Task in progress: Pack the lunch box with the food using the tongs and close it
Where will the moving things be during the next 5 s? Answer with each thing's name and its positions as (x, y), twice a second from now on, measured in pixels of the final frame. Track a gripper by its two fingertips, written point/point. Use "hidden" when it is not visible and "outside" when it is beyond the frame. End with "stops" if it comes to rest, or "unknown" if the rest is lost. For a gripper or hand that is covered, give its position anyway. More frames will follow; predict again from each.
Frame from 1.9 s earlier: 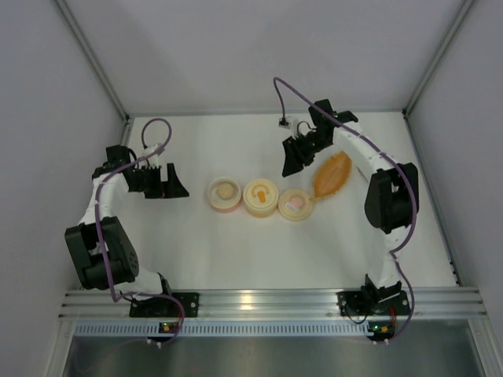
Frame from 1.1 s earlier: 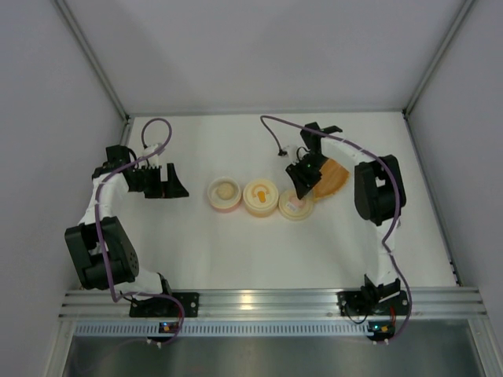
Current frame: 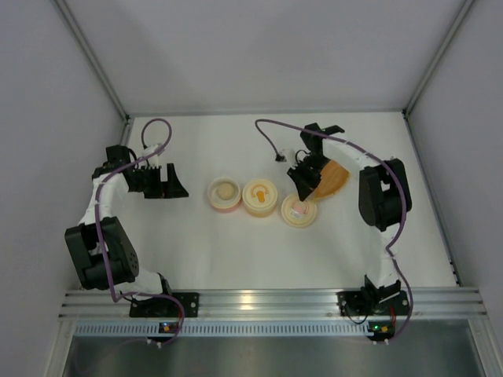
cream lid with pink handle: (299, 211) (298, 221) (299, 220) (299, 220) (299, 219) (299, 219) (299, 219) (299, 219) (299, 220) (303, 228) (304, 230)
robot's left gripper: (170, 194)/(188, 194) (172, 193)/(189, 192) (175, 192)/(192, 194) (224, 198)/(239, 210) (272, 198)/(285, 209) (292, 203)/(302, 212) (293, 207)/(304, 216) (293, 208)/(304, 216) (290, 212)/(301, 220) (295, 220)/(303, 226) (298, 221)/(303, 225)
robot's right gripper: (301, 200)/(301, 200) (294, 221)/(294, 221) (295, 225)/(296, 218) (312, 219)/(318, 215) (314, 221)/(322, 222) stops

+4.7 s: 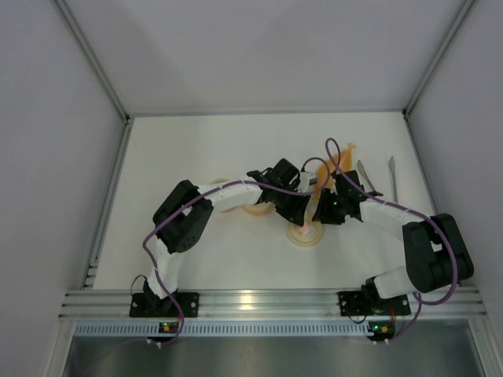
cream lid with pink handle: (304, 230) (304, 230) (304, 229) (304, 229) (303, 227) (302, 225) (300, 221) (298, 219) (296, 220) (295, 223) (293, 226)
robot's left gripper: (297, 220)/(303, 225) (293, 219)/(302, 225) (294, 223)/(302, 228) (296, 223)/(301, 225) (297, 221)/(300, 223) (311, 225)/(313, 227) (303, 212)/(313, 220) (300, 215)/(304, 227) (301, 216)/(304, 228) (298, 219)/(299, 225) (297, 224)/(297, 225)

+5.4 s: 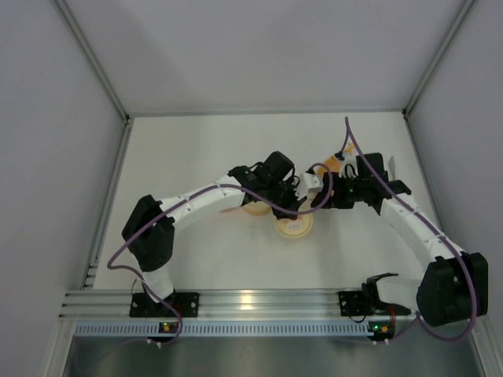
cream lid with pink handle: (294, 222) (237, 176) (209, 184) (214, 186) (222, 188) (222, 188) (223, 191) (223, 192) (223, 192) (231, 195) (241, 200)
pink round container: (223, 194) (223, 194) (223, 194) (223, 194) (223, 194) (223, 194) (223, 195) (223, 195) (223, 195) (231, 198) (241, 203)
yellow container with orange-handled lid: (258, 196) (258, 196) (258, 196) (258, 196) (258, 196) (258, 196) (258, 196) (258, 196) (258, 196) (267, 198) (277, 199)
robot's left gripper: (296, 217)/(296, 218) (235, 167)/(235, 168) (203, 185)/(203, 185) (211, 180)/(212, 180) (220, 184)/(220, 183) (221, 182)/(222, 182) (220, 186)/(221, 186) (220, 186)/(221, 185) (221, 186)/(222, 186) (231, 189)/(231, 190) (243, 195)/(243, 195)
robot's right gripper: (312, 204)/(325, 204) (323, 182)/(343, 181) (327, 173)/(349, 172) (328, 173)/(350, 173) (327, 174)/(350, 174) (327, 175)/(350, 175) (327, 175)/(350, 175) (327, 175)/(349, 176) stops

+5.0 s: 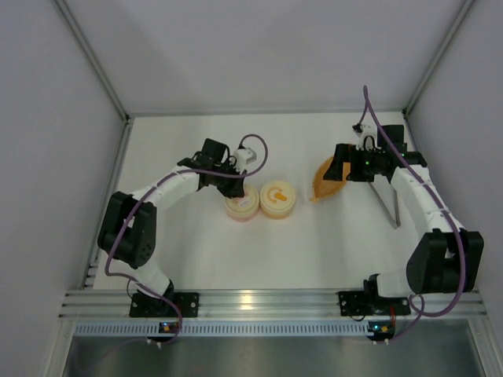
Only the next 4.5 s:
robot's left gripper: (243, 195)/(244, 196) (247, 200)/(248, 202) (243, 196)/(251, 213) (239, 184)/(247, 196) (246, 204)/(246, 204) (243, 198)/(243, 198) (242, 196)/(242, 196) (239, 189)/(239, 189) (199, 170)/(216, 173) (175, 193)/(196, 192)
robot's right gripper: (324, 177)/(346, 178) (324, 177)/(345, 178) (323, 177)/(344, 178) (323, 177)/(344, 178) (322, 177)/(343, 179) (322, 177)/(342, 179) (321, 178)/(341, 179) (320, 179)/(339, 179) (330, 180)/(352, 174) (333, 193)/(357, 187)

